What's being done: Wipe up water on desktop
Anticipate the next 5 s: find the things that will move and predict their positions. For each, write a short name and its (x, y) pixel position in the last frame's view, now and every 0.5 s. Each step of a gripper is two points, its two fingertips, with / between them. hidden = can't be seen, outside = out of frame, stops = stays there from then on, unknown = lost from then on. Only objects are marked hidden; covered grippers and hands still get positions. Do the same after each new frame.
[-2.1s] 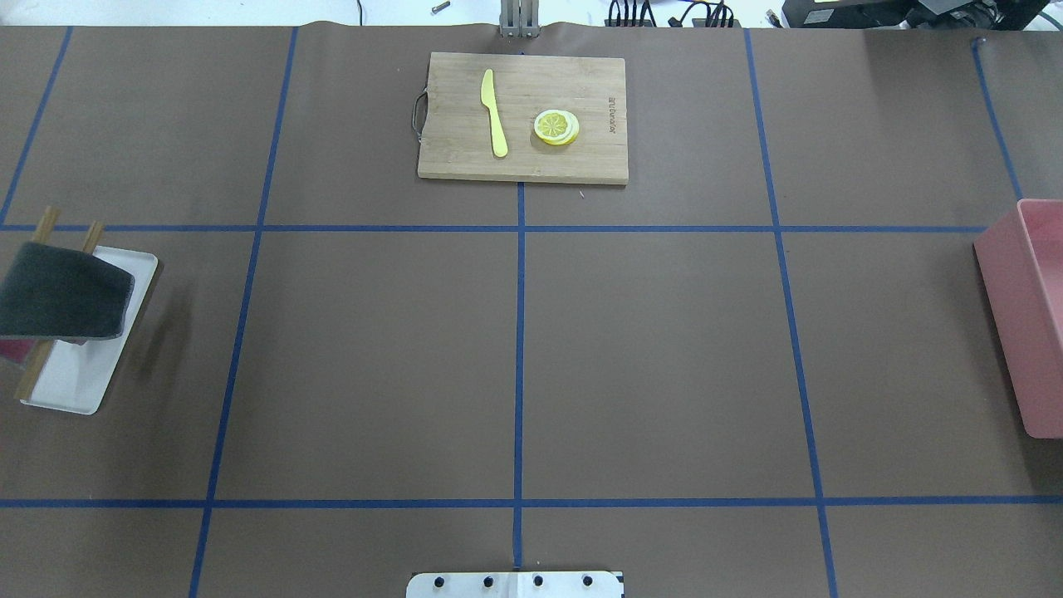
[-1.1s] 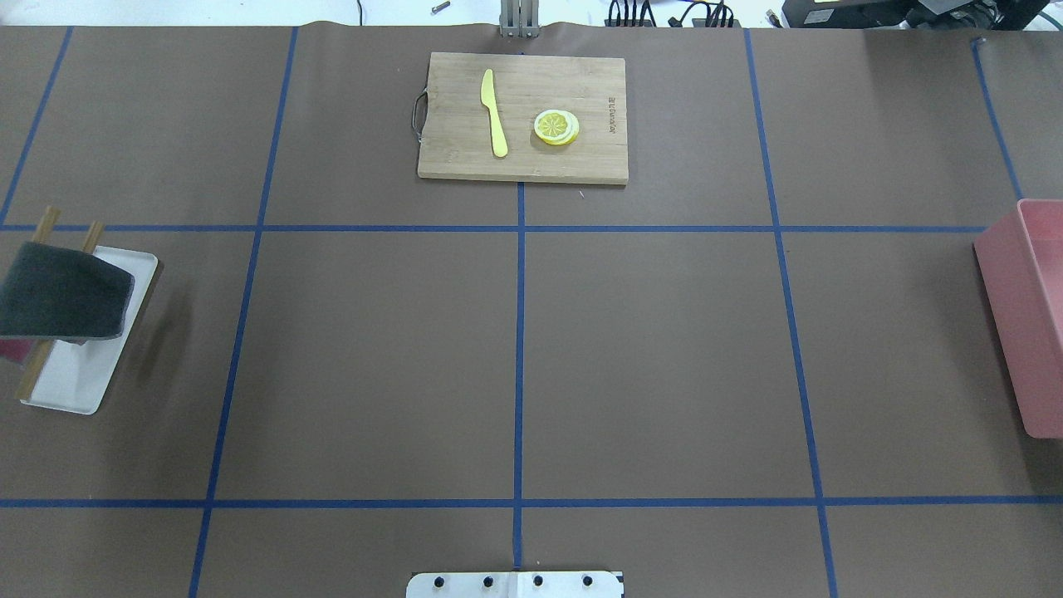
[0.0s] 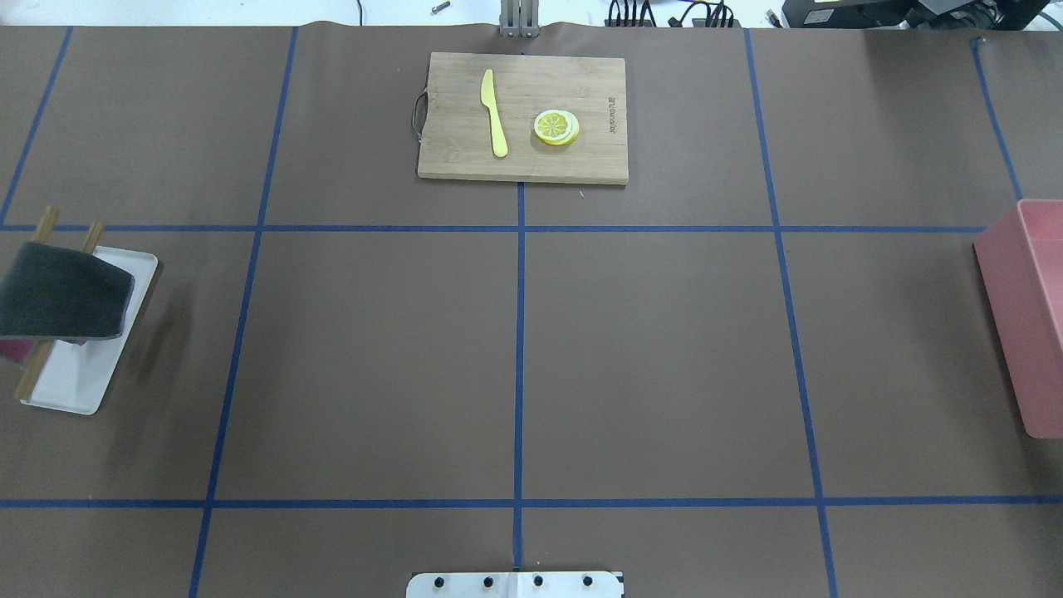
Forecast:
gray and pink cloth: (58, 299) (58, 299) (58, 299) (59, 299) (63, 300) (63, 301) (56, 285) (43, 213) (70, 139) (209, 135) (358, 153)
robot's left gripper: outside outside outside/(17, 250) (7, 256)/(39, 264) (22, 262)/(29, 264) (23, 263)/(26, 264) (11, 254)/(12, 254) outside (18, 92)/(19, 92) (169, 88)/(170, 88) (333, 115)/(334, 115)
robot's right gripper: outside outside outside outside outside outside outside outside outside (1038, 190)/outside (887, 175)/(952, 148)

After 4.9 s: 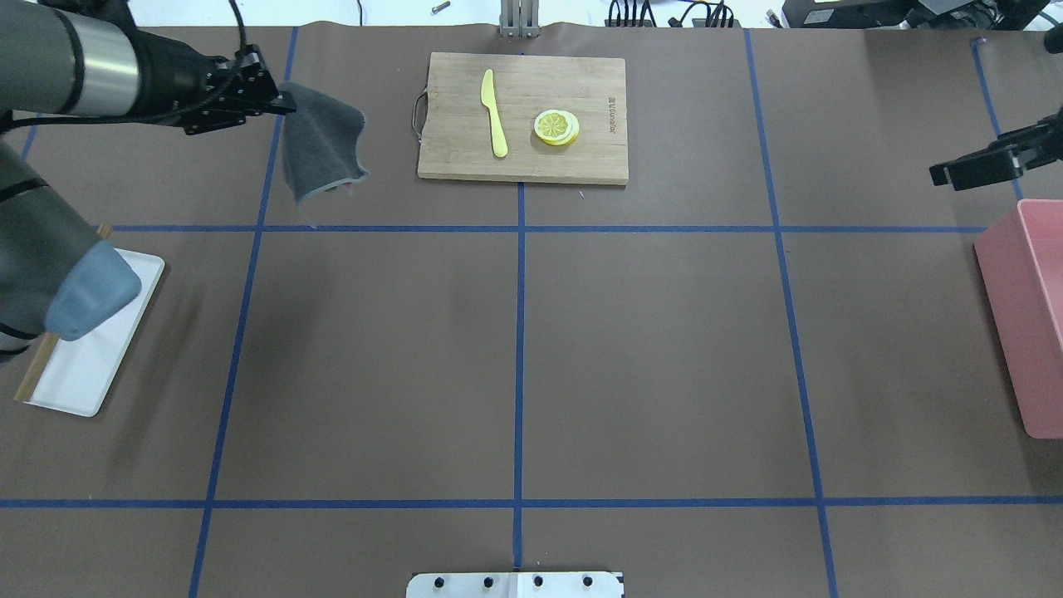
gray and pink cloth: (321, 143) (441, 176) (514, 194) (561, 209) (590, 229) (590, 232) (590, 233) (586, 231) (580, 234) (624, 276) (622, 269)
robot's left gripper: (288, 107)/(290, 106) (421, 133)/(422, 132) (497, 145)/(498, 144) (548, 156)/(549, 155) (580, 173)/(581, 172) (583, 179)/(584, 178) (581, 181)/(582, 179) (574, 181)/(576, 180) (548, 192)/(549, 190) (497, 202)/(533, 174) (353, 182)/(421, 157)
robot's right gripper: (934, 176)/(998, 146) (775, 186)/(843, 163) (669, 223)/(735, 196) (625, 248)/(690, 218) (604, 270)/(669, 239) (613, 264)/(645, 249) (627, 255)/(627, 255) (627, 252)/(627, 252) (627, 250)/(627, 250) (627, 246)/(627, 246) (650, 216)/(650, 215)

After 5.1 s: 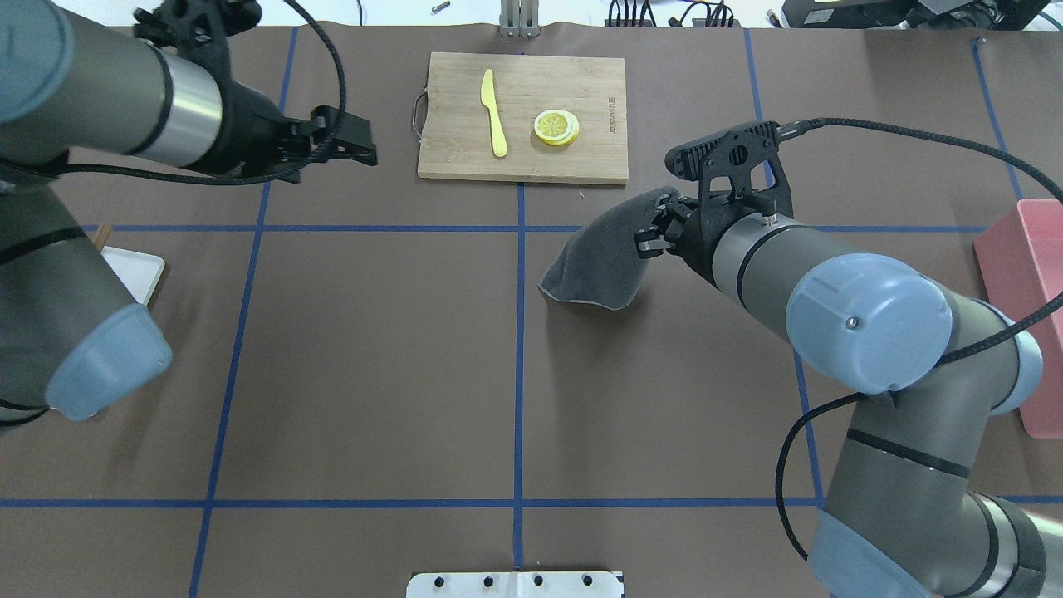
gray and pink cloth: (611, 256) (666, 243) (685, 251) (693, 266) (675, 274) (623, 276) (568, 282) (637, 305) (705, 329) (757, 342) (761, 344)
robot's left gripper: (303, 172)/(373, 156) (72, 120)/(145, 142) outside outside outside stops
robot's right gripper: (660, 205)/(661, 204) (711, 179)/(711, 179) (760, 209)/(760, 209) (794, 275)/(794, 275) (727, 332)/(728, 332) (594, 299)/(594, 299) (466, 262)/(466, 263) (550, 299)/(550, 299) (747, 336)/(747, 336) (917, 363)/(917, 363) (760, 330)/(760, 330)

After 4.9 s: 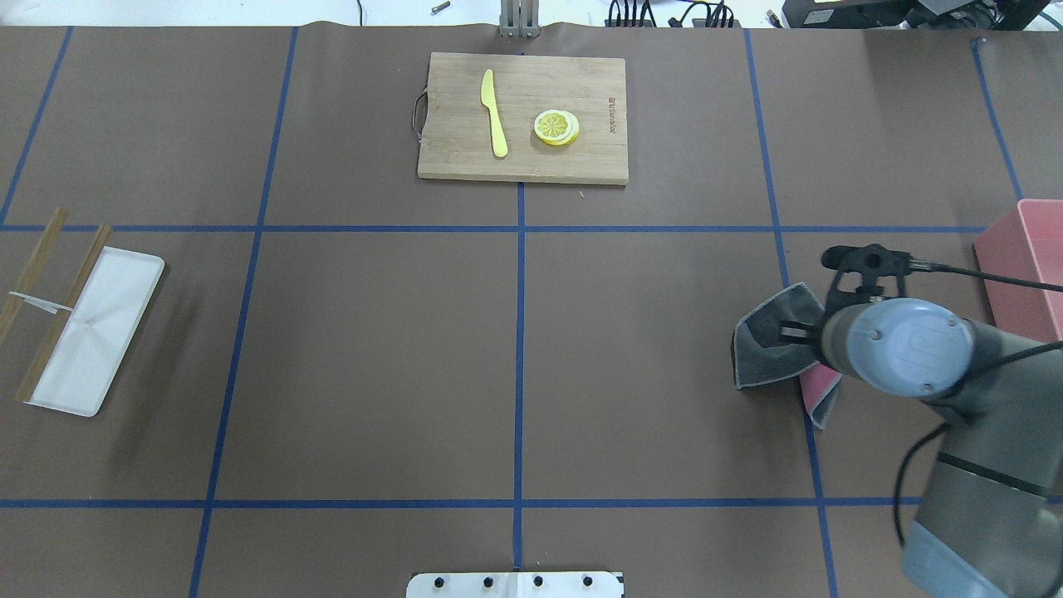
gray and pink cloth: (789, 347) (691, 335) (597, 324) (585, 322) (621, 332) (698, 344) (804, 315) (948, 262) hidden (1060, 296) hidden
robot's right gripper: (825, 340)/(825, 340) (624, 326)/(624, 326) (513, 323)/(513, 323) (542, 332)/(543, 332) (678, 355)/(679, 356) (794, 335)/(794, 335) (881, 272)/(881, 272) (1058, 220)/(1058, 220) outside outside outside

